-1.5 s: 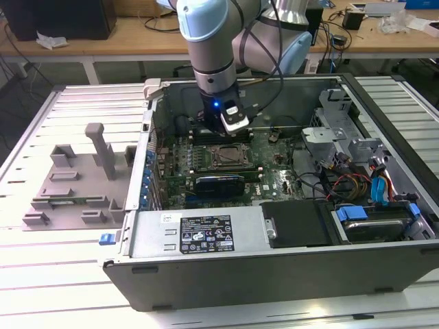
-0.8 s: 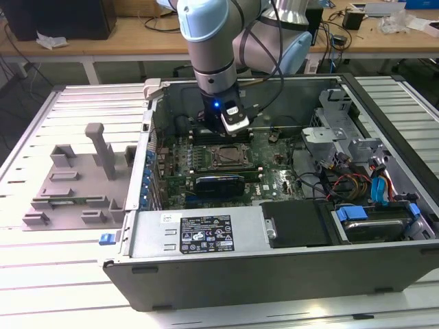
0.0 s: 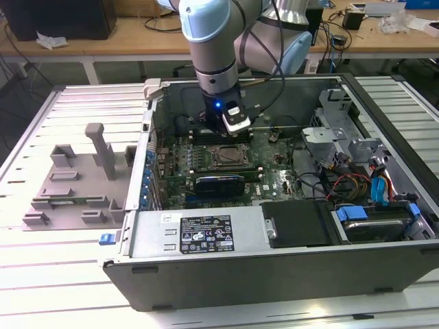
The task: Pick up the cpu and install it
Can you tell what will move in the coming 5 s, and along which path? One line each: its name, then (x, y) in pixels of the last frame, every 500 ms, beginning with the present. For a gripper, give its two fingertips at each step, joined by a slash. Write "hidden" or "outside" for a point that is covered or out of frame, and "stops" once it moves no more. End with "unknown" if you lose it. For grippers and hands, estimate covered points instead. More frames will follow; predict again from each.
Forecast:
gripper: (233, 142)/(232, 142) (233, 143)/(233, 143) (233, 143)/(233, 143) (233, 143)/(233, 143) (233, 142)/(233, 142) (234, 140)/(233, 140) (234, 142)/(233, 142) (233, 148)/(233, 148) (233, 151)/(233, 151) (229, 152)/(229, 152) (228, 146)/(228, 146)

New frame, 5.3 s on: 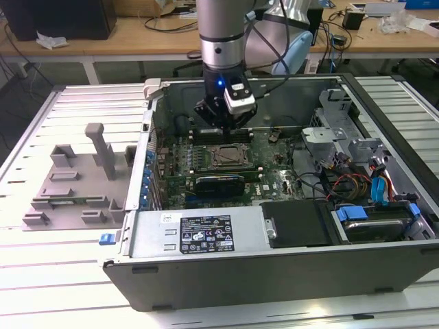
gripper: (228, 141)/(228, 141) (230, 141)/(230, 141) (231, 142)/(231, 142) (231, 142)/(231, 142) (231, 143)/(231, 143) (231, 143)/(231, 143) (231, 143)/(231, 143) (231, 144)/(231, 144) (232, 150)/(231, 150) (232, 155)/(232, 155) (232, 156)/(231, 156)

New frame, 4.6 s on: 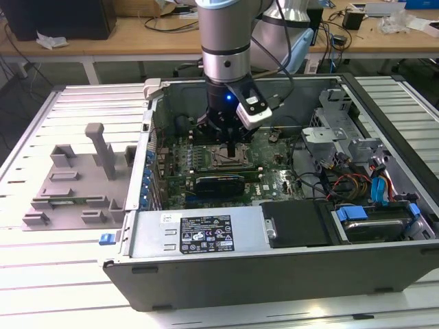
gripper: (232, 156)/(232, 156) (232, 156)/(231, 156) (232, 156)/(231, 156) (230, 156)/(230, 156) (228, 156)/(228, 156) (225, 156)/(225, 156) (225, 158)/(224, 158) (224, 159)/(224, 159) stops

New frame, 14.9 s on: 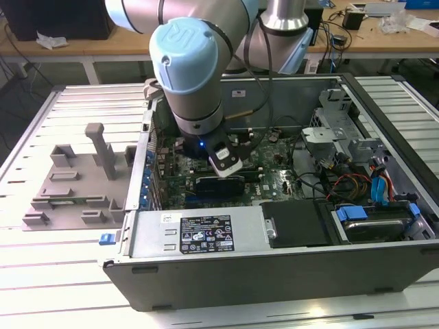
gripper: (212, 162)/(212, 162) (213, 155)/(212, 155) (213, 149)/(213, 149) (217, 146)/(216, 146) (224, 146)/(223, 146) (224, 149)/(224, 149) (225, 151)/(224, 151) (227, 155)/(227, 155) (223, 158)/(223, 158) (220, 161)/(220, 161) (215, 165)/(215, 165)

